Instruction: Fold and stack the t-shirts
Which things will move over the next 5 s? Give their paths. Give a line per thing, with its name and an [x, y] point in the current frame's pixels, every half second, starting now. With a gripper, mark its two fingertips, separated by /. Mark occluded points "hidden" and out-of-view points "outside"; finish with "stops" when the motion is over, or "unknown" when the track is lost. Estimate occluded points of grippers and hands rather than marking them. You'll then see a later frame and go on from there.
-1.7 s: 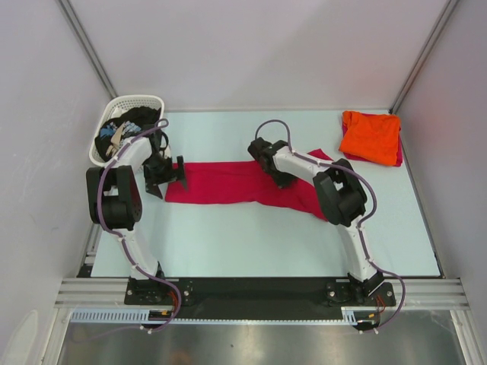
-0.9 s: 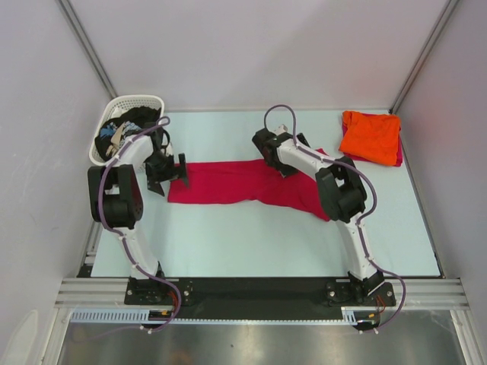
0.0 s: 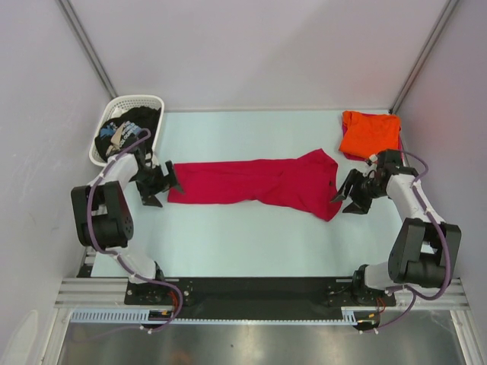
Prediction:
robot's left gripper: [162, 205]/[183, 193] [164, 190]/[183, 179] [170, 191]/[180, 184] [175, 188]/[175, 188] [169, 196]/[169, 196] [168, 208]/[168, 208] [166, 211]/[167, 211] [153, 206]/[175, 196] [170, 191]/[192, 183] [176, 187]/[197, 180] [176, 187]/[197, 180]
robot's right gripper: [332, 201]/[343, 210] [330, 198]/[338, 206] [320, 204]/[323, 208] [320, 200]/[320, 200] [323, 203]/[323, 203] [326, 211]/[326, 211] [334, 225]/[334, 225] [324, 196]/[348, 205] [296, 188]/[317, 191] [286, 192]/[304, 192] [292, 194]/[293, 194]

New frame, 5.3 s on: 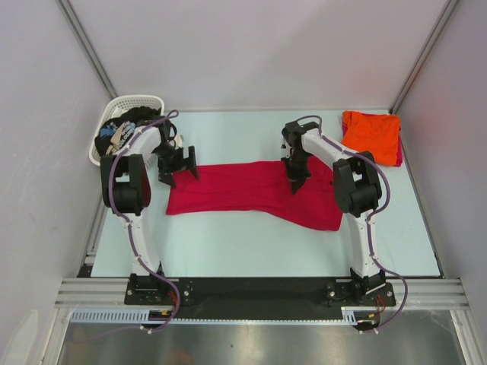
robot's left gripper: [177, 187]/[198, 180] [189, 187]/[210, 182] [191, 188]/[212, 183] [186, 191]/[208, 188] [179, 191]/[201, 192] [179, 189]/[202, 189] [174, 186]/[197, 187] [168, 177]/[190, 170] [175, 173]/[192, 165] [175, 173]/[187, 168] [178, 172]/[179, 172]
robot's right gripper: [293, 193]/[293, 193] [295, 188]/[295, 188] [297, 184]/[297, 184] [298, 188]/[298, 188] [298, 192]/[298, 192] [297, 193]/[297, 193] [298, 199]/[298, 199] stops

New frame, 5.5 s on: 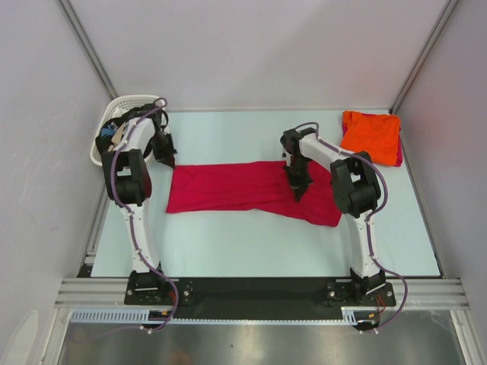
robot's left gripper: [175, 167]/[175, 167] [174, 160]/[174, 160] [176, 163]/[176, 163] [173, 164]/[194, 157] [163, 152]/[186, 146] [183, 188]/[205, 184] [183, 187]/[205, 184] [174, 190]/[197, 188] [172, 184]/[193, 184] [183, 178]/[183, 178] [165, 188]/[186, 189]
robot's right gripper: [297, 201]/[297, 201] [298, 201]/[298, 201] [298, 202]/[298, 202] [299, 203]/[299, 203] [297, 189]/[315, 185] [295, 192]/[311, 188] [292, 191]/[297, 190] stops

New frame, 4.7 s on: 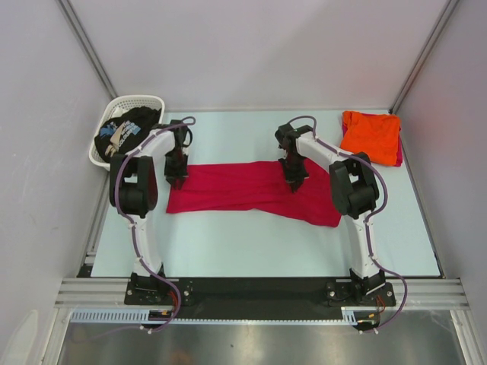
robot's left gripper: [176, 188]/[180, 188] [165, 188]/[185, 189] [173, 186]/[177, 186] [169, 187]/[181, 187] [160, 175]/[185, 174] [167, 216]/[191, 211] [167, 214]/[190, 210] [172, 211]/[187, 208] [179, 209]/[179, 209] [177, 208]/[177, 208] [174, 207]/[174, 207]
robot's right gripper: [294, 192]/[294, 192] [294, 192]/[294, 192] [296, 187]/[296, 187] [299, 180]/[299, 180] [304, 176]/[329, 173] [320, 213]/[344, 220] [310, 231]/[334, 235] [315, 231]/[338, 230] [323, 224]/[330, 224] [325, 224]/[325, 224] [333, 222]/[333, 222]

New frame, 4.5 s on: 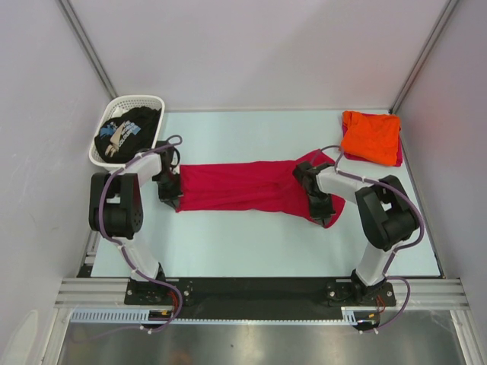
red t-shirt: [268, 187] [266, 188] [264, 189] [264, 189] [264, 189] [264, 189] [264, 189] [264, 189] [264, 187] [260, 180] [250, 176]
robot's left gripper: [177, 208]/[177, 208] [174, 207]/[174, 207] [163, 208]/[182, 205] [157, 193]/[182, 188] [182, 163]/[182, 163] [228, 162]/[228, 162] [247, 171]/[247, 171] [244, 172]/[244, 172] [234, 173]/[234, 173] [222, 178]/[222, 178] [218, 187]/[218, 187]
robot's right gripper: [325, 224]/[325, 224] [333, 222]/[333, 222] [334, 222]/[336, 222] [315, 182]/[343, 180] [305, 187]/[305, 187] [297, 197]/[297, 197] [302, 214]/[302, 214] [303, 215]/[303, 215] [307, 208]/[307, 208] [309, 185]/[309, 185] [303, 171]/[303, 171]

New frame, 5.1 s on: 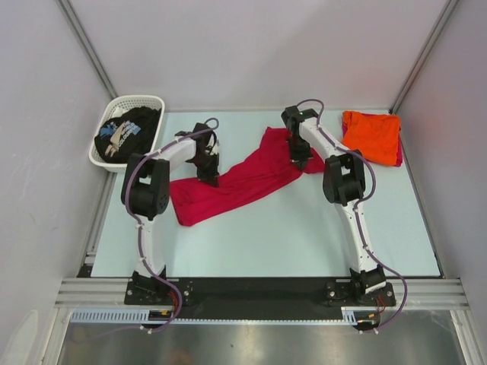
robot's left gripper: [218, 189]/[218, 189] [231, 205]/[231, 205] [217, 183]/[229, 184] [191, 198]/[215, 199] [202, 194]/[202, 194] [209, 197]/[209, 197] [217, 198]/[219, 198] [245, 148]/[250, 148] [264, 169]/[264, 169] [255, 165]/[255, 165] [246, 164]/[246, 164]
robot's right gripper: [302, 170]/[302, 170] [292, 161]/[292, 161] [297, 164]/[297, 164] [265, 188]/[265, 188] [246, 199]/[246, 199] [231, 217]/[231, 217] [254, 211]/[254, 211] [289, 175]/[289, 175] [288, 169]/[288, 169] [288, 171]/[288, 171] [279, 162]/[279, 162]

